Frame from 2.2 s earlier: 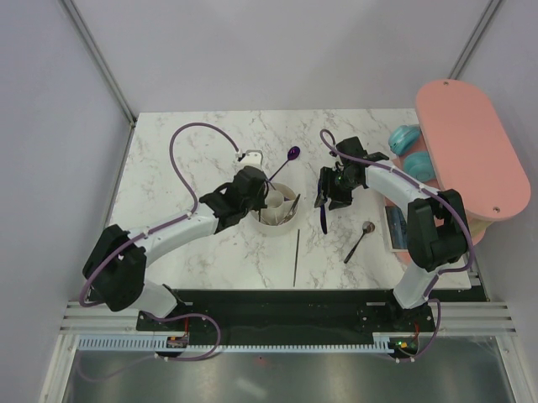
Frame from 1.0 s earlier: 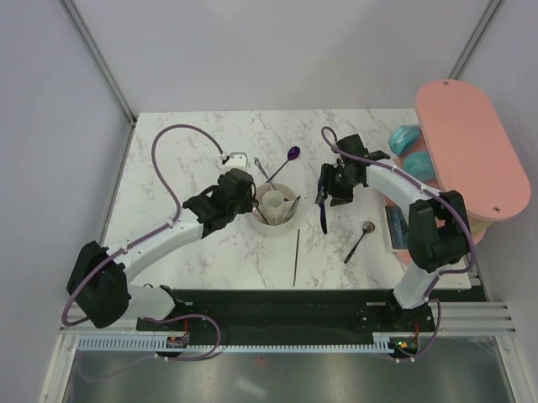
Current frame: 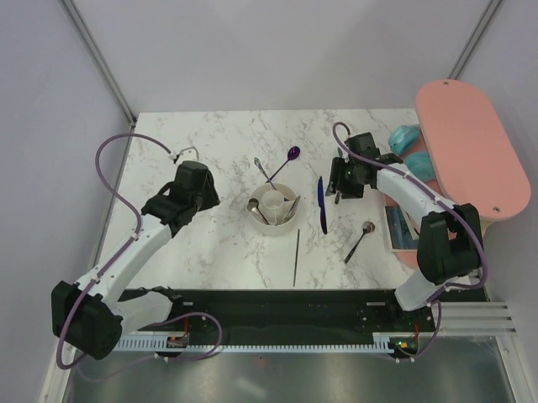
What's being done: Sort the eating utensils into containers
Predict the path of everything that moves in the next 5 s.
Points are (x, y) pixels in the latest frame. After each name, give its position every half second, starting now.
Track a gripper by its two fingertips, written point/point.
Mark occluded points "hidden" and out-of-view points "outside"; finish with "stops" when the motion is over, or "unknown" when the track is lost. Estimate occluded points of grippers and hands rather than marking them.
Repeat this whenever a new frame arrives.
long round-bowled metal spoon: (360, 241) (360, 241) (360, 241) (360, 241) (360, 241) (358, 241) (351, 237) (339, 218) (326, 186) (298, 168) (282, 161)
robot's left gripper: (205, 197)/(216, 194) (207, 205)/(217, 202) (210, 207)/(219, 204) (213, 213)/(222, 210) (214, 216)/(223, 213) (213, 215)/(221, 212) (214, 213)/(223, 210) (218, 204)/(226, 201) (217, 208)/(225, 206) stops
robot's right gripper: (326, 194)/(341, 197) (329, 219)/(344, 221) (344, 228)/(354, 231) (355, 233)/(366, 238) (355, 235)/(364, 239) (357, 237)/(358, 237) (355, 236)/(355, 236) (334, 215)/(334, 215) (325, 179)/(325, 179) (294, 155)/(294, 155) (280, 156)/(280, 156)

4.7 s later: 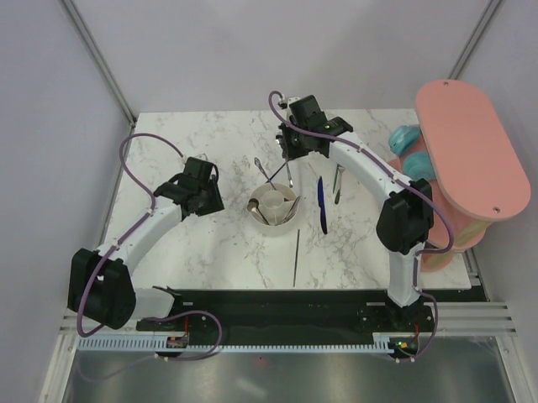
long round-bowled metal spoon: (285, 160) (280, 161) (279, 174) (278, 188) (279, 191) (280, 192) (283, 195) (287, 200) stops
short metal spoon: (258, 211) (258, 211) (256, 212) (253, 212) (253, 212) (253, 212) (254, 210) (255, 204) (256, 199) (258, 194) (257, 191)
robot's left gripper: (214, 209)/(223, 207) (213, 209)/(221, 206) (213, 209)/(221, 207) (213, 209)/(221, 207) (219, 211)/(227, 208) (231, 214)/(239, 213) (242, 214)/(251, 213) (245, 216)/(253, 215) (247, 206)/(256, 206) (251, 200)/(259, 199) (247, 199)/(255, 199)
robot's right gripper: (285, 155)/(285, 155) (278, 157)/(278, 157) (273, 178)/(273, 178) (276, 185)/(281, 183) (280, 186)/(290, 182) (286, 191)/(298, 187) (290, 202)/(297, 199) (289, 207)/(297, 205) (294, 200)/(304, 197) (308, 191)/(319, 189) (319, 182)/(332, 181)

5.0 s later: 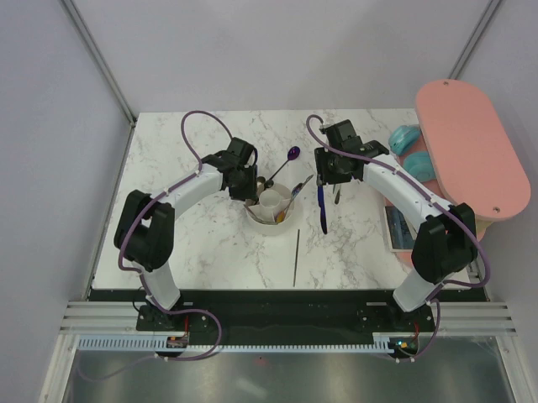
purple spoon: (284, 164) (284, 164) (284, 164) (284, 164) (284, 164) (285, 164) (287, 165) (294, 168) (309, 180) stops
robot's left gripper: (248, 199)/(256, 199) (244, 200)/(253, 199) (238, 205)/(247, 205) (238, 206)/(246, 206) stops
robot's right gripper: (318, 183)/(331, 181) (325, 165)/(337, 165) (310, 156)/(322, 157) (288, 159)/(300, 161) (279, 162)/(290, 166) (280, 161)/(289, 164) (282, 165)/(288, 167) (292, 173)/(292, 173) (310, 182)/(318, 182) (312, 181)/(319, 183) (314, 181)/(314, 181)

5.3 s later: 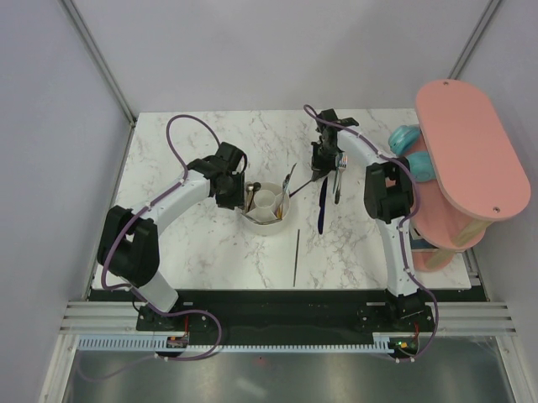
purple spoon: (310, 181) (306, 172) (305, 171) (304, 172) (306, 174) (312, 179) (316, 181) (319, 182) (320, 181) (315, 181) (313, 199)
robot's right gripper: (314, 180)/(314, 180) (312, 167)/(314, 167) (308, 165)/(313, 167) (305, 166)/(310, 168) (304, 168)/(309, 169) (316, 177)/(321, 177) (318, 177)/(324, 177) (321, 177)/(321, 177) (313, 175)/(319, 175) (316, 175)/(316, 175) (313, 195)/(313, 195)

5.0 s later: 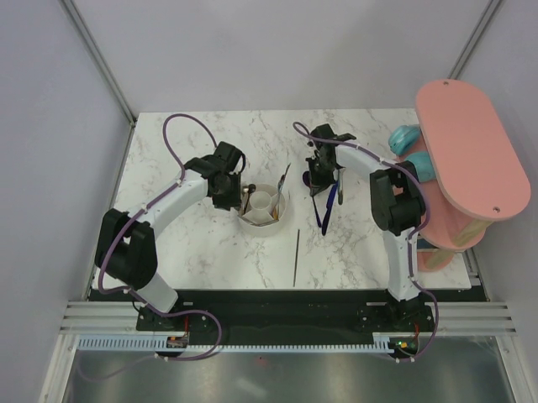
purple spoon: (313, 198) (313, 203) (314, 209) (313, 200) (311, 192) (307, 182) (295, 170) (272, 164) (272, 173) (274, 184) (275, 187)
robot's left gripper: (231, 208)/(238, 208) (232, 206)/(239, 206) (232, 208)/(240, 208) (228, 206)/(237, 205) (220, 200)/(230, 198) stops
robot's right gripper: (313, 194)/(313, 194) (315, 201)/(315, 201) (314, 209)/(314, 209) (310, 192)/(310, 192) (309, 188)/(309, 188) (308, 181)/(308, 181) (294, 162)/(294, 162) (271, 157)/(271, 157) (269, 168)/(269, 168) (274, 181)/(274, 181) (274, 184)/(274, 184)

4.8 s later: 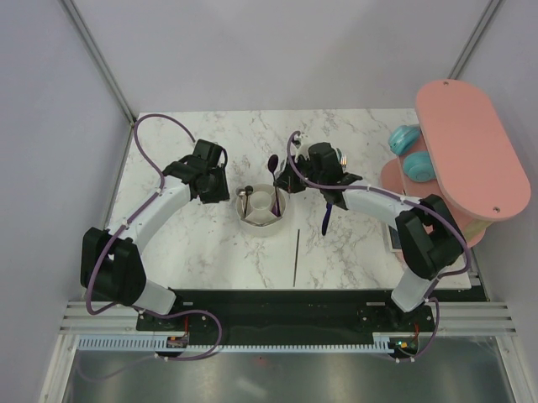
purple spoon: (275, 185) (275, 191) (279, 194) (282, 195) (283, 194) (284, 193) (285, 192) (286, 191) (282, 191) (278, 186) (267, 180)
robot's left gripper: (219, 200)/(227, 198) (219, 200)/(227, 198) (219, 200)/(227, 198) (223, 199)/(231, 197) (225, 203)/(233, 202) (232, 210)/(240, 209) (229, 218)/(238, 217) (234, 199)/(244, 198) (232, 193)/(241, 192) (231, 198)/(239, 197) (225, 198)/(234, 196)
robot's right gripper: (275, 183)/(275, 183) (274, 189)/(274, 189) (276, 193)/(280, 192) (279, 198)/(286, 197) (284, 194)/(293, 191) (299, 186)/(310, 184) (307, 185)/(319, 183) (316, 189)/(328, 188) (327, 189)/(340, 190) (328, 186)/(340, 187) (335, 192)/(348, 193)

